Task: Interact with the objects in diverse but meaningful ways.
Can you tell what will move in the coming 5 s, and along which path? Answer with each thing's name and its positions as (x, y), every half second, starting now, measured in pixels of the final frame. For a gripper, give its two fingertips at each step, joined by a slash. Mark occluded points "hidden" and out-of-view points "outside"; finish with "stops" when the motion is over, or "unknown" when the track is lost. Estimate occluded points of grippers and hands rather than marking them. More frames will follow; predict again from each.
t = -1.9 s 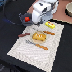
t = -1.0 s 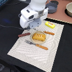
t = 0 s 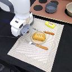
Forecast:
brown sausage: (23, 33) (22, 31) (22, 31) (22, 31) (22, 31) (22, 31) (22, 31) (21, 31) (21, 30) (20, 27) (20, 30)
gripper: (23, 32)/(25, 30) (22, 33)/(24, 30) (23, 33)/(25, 30) (23, 32)/(25, 30) (23, 32)/(25, 30) (23, 33)/(25, 31) (23, 33)/(25, 31) (23, 33)/(25, 31) (23, 33)/(25, 31) (20, 31)/(23, 29) (18, 32)/(22, 30)

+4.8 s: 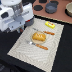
brown sausage: (19, 27) (21, 34) (24, 41) (27, 48) (28, 49) (28, 50) stops
gripper: (18, 30)/(22, 28) (20, 36)/(24, 34) (23, 44)/(27, 43) (25, 51)/(30, 50) (26, 52)/(30, 52) (25, 54)/(29, 54) (26, 49)/(31, 49) (36, 31)/(41, 31) (48, 6)/(53, 5) outside outside

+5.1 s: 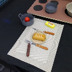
gripper: outside outside outside outside (52, 2)/(54, 1) (50, 4)/(52, 3) (49, 6)/(51, 5) (49, 9)/(51, 8) (49, 11)/(51, 9) (48, 11)/(50, 10) (48, 11)/(50, 10)

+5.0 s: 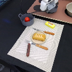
gray saucepan: (52, 7) (53, 3) (54, 0) hidden hidden hidden hidden (37, 5) (38, 4) (39, 7) (39, 8)
gripper: (48, 11)/(50, 10) (53, 4)/(55, 2) outside outside outside (38, 7)/(38, 5) (36, 10)/(36, 9) (36, 9)/(36, 8) (36, 8)/(37, 6) (37, 11)/(38, 9) (37, 12)/(38, 10)

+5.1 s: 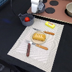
gray saucepan: (39, 8) (39, 7) (37, 4) (37, 4) (37, 5) stops
gripper: (37, 12)/(38, 10) (37, 11)/(37, 9) (35, 8)/(36, 6) (36, 8)/(36, 7) (36, 9)/(36, 7) (36, 9)/(36, 8) (37, 4)/(38, 2) outside outside (35, 3)/(36, 1) (32, 8)/(33, 6)

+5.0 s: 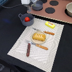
gray two-handled pot: (27, 20) (27, 20) (27, 20) (27, 20) (27, 20) (27, 20) (27, 20) (27, 20) (27, 21) (27, 22) (31, 20)
red tomato: (27, 19) (27, 19) (27, 19) (27, 19) (27, 19) (27, 19) hidden (27, 20) (28, 21) (28, 22) (31, 19)
gripper: (32, 8)/(33, 6) (28, 12)/(30, 10) (25, 16)/(27, 14) (25, 18)/(27, 17) (24, 21)/(26, 19) (23, 24)/(25, 22) (23, 25)/(25, 23) (23, 25)/(25, 24) (23, 25)/(25, 24) (23, 25)/(25, 24) (25, 24)/(27, 22)

